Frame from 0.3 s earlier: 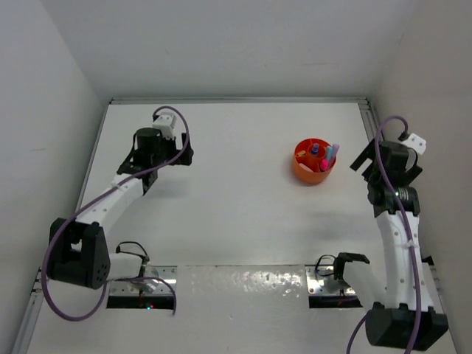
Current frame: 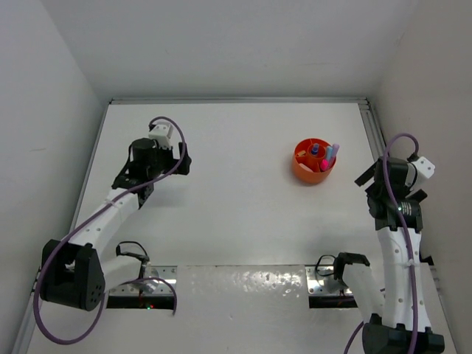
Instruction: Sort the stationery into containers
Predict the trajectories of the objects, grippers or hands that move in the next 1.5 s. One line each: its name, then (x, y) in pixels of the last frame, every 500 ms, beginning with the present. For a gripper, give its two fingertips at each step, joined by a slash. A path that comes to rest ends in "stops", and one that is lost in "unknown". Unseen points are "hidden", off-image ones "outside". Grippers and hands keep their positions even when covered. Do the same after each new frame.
robot's right gripper: (369, 181)/(394, 203) (372, 191)/(394, 215) (373, 193)/(396, 217) (377, 193)/(400, 218)

